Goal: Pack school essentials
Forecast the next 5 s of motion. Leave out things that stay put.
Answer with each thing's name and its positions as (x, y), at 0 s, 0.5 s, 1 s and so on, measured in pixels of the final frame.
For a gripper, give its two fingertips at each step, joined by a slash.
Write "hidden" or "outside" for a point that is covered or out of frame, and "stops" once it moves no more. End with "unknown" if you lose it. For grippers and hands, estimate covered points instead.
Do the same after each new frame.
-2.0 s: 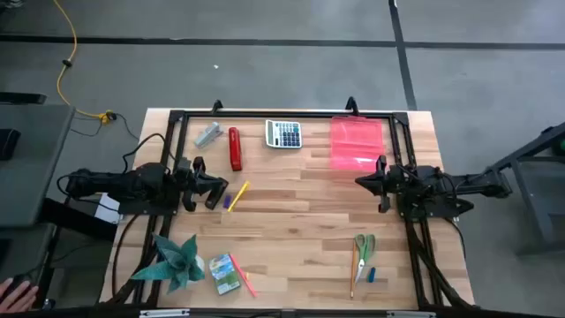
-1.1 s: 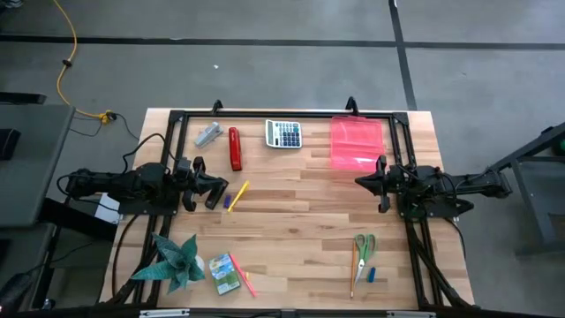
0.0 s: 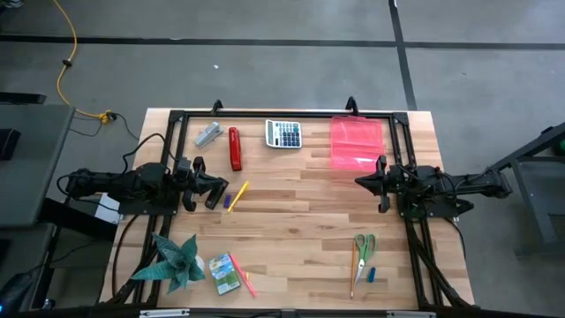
robot's right gripper: (354, 181)/(354, 181) (354, 181)/(354, 181) (354, 181)/(354, 181) (354, 181)/(354, 181) (354, 181)/(354, 181) (354, 181)/(354, 181) (354, 181)/(354, 181) (354, 181)/(354, 181) (354, 181)/(354, 181) (364, 170)/(364, 170) (361, 165)/(361, 165)

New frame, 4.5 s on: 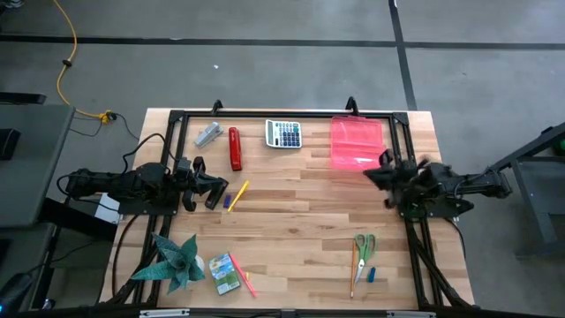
green-handled scissors: (364, 253) (364, 253) (364, 253) (364, 253) (364, 253) (364, 253) (363, 254) (363, 256) (364, 259) (366, 263) (359, 235)
orange pencil: (353, 269) (353, 269) (353, 269) (353, 269) (353, 269) (353, 269) (353, 269) (352, 269) (349, 269) stops
blue eraser: (372, 275) (372, 275) (372, 275) (372, 275) (372, 275) (372, 275) (372, 275) (372, 275) (376, 274) (387, 273) (387, 273)
robot's left gripper: (223, 183)/(223, 183) (223, 183)/(223, 183) (207, 162)/(207, 162) (212, 161)/(212, 161) (223, 162)/(223, 162) (222, 159)/(222, 159) stops
robot's right gripper: (364, 170)/(364, 170) (361, 165)/(361, 165) (340, 172)/(340, 172) (342, 169)/(342, 169) (342, 171)/(342, 171) (337, 187)/(337, 185) (373, 241)/(380, 233) (374, 242)/(384, 237) (371, 244)/(380, 241) (372, 240)/(373, 240) (364, 216)/(364, 216)

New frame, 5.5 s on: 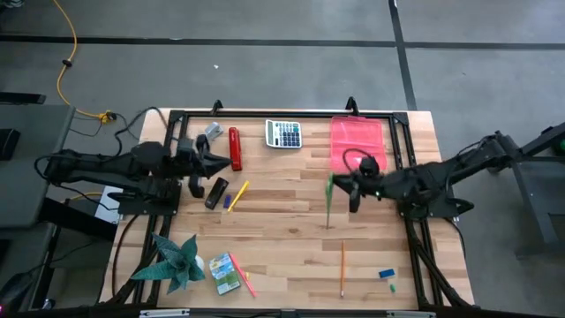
green-handled scissors: (329, 195) (323, 170) (327, 165) (345, 144) (358, 139) (359, 146) (357, 155) (353, 163) stops
robot's left gripper: (235, 163)/(235, 163) (261, 167)/(261, 167) (262, 165)/(262, 165) (258, 162)/(258, 162) (257, 162)/(257, 162) (257, 161)/(257, 161) (257, 161)/(257, 161) (257, 161)/(257, 161) (257, 163)/(257, 163) (250, 164)/(250, 164) (251, 165)/(251, 165)
robot's right gripper: (330, 176)/(330, 176) (323, 155)/(323, 155) (322, 155)/(322, 155) (337, 130)/(337, 130) (361, 120)/(361, 120) (355, 137)/(355, 137) (351, 147)/(351, 147) (348, 153)/(349, 150) (340, 147)/(344, 142) (323, 158)/(323, 151) (324, 175)/(324, 169)

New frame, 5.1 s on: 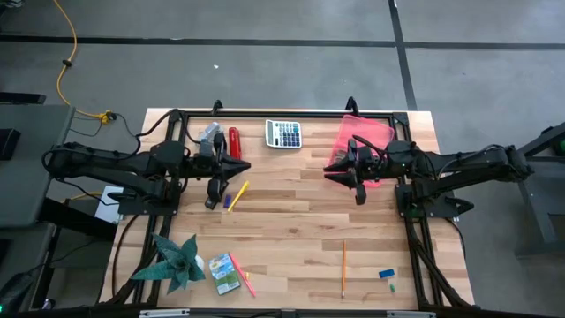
orange pencil: (343, 269) (343, 269) (343, 269) (343, 269) (343, 269) (344, 263) (344, 251) (331, 226) (302, 188) (293, 184) (294, 188)
robot's left gripper: (251, 166)/(251, 166) (251, 167)/(251, 167) (251, 169)/(251, 169) (251, 169)/(251, 169) (252, 170)/(252, 170) (252, 169)/(252, 169) (252, 169)/(252, 169) (252, 169)/(252, 169) (258, 171)/(258, 171) (269, 176)/(269, 176) (269, 176)/(269, 176)
robot's right gripper: (324, 175)/(324, 170) (324, 175)/(324, 171) (324, 176)/(324, 170) (340, 218)/(342, 212) (345, 251)/(352, 250) (343, 255)/(350, 255) (348, 251)/(349, 251) (326, 206)/(326, 206) (297, 177)/(297, 177) stops

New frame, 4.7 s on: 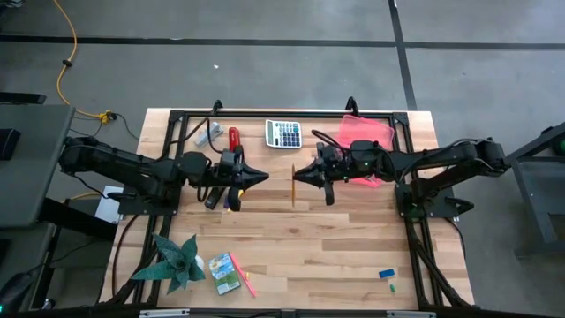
orange pencil: (293, 185) (294, 190) (295, 192) (325, 181) (355, 170) (357, 169) (359, 174) (361, 177) stops
robot's left gripper: (269, 177)/(269, 177) (269, 176)/(269, 176) (269, 177)/(269, 177) (269, 181)/(269, 181) (261, 169)/(261, 169) stops
robot's right gripper: (294, 176)/(294, 176) (294, 182)/(294, 182) (295, 183)/(295, 183) (299, 179)/(299, 179) (344, 156)/(344, 156) (351, 156)/(351, 156) (354, 157)/(354, 157) (357, 165)/(358, 165) (353, 164)/(357, 158) (329, 158)/(332, 149) (328, 165)/(329, 153)

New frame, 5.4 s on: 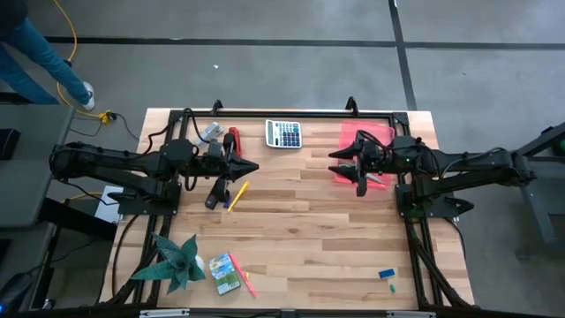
yellow pen: (238, 196) (238, 196) (238, 196) (238, 196) (238, 196) (246, 188) (256, 175) (260, 175) (260, 179) (261, 179) (264, 169)
robot's left gripper: (259, 167)/(259, 167) (259, 166)/(259, 168) (249, 168)/(255, 177) (237, 185)/(246, 193) (235, 195)/(242, 201) (241, 196)/(242, 197) (262, 170)/(262, 171) (262, 178)/(262, 178) (263, 181)/(263, 181) (263, 181)/(263, 181) (266, 170)/(266, 170)
robot's right gripper: (328, 167)/(329, 156) (329, 160)/(329, 160) (329, 158)/(329, 158) (329, 159)/(329, 159) (329, 158)/(329, 158) (329, 158)/(329, 158) (329, 161)/(329, 161) (329, 166)/(329, 166) (328, 167)/(328, 167) (319, 171)/(319, 171) (317, 174)/(317, 171)

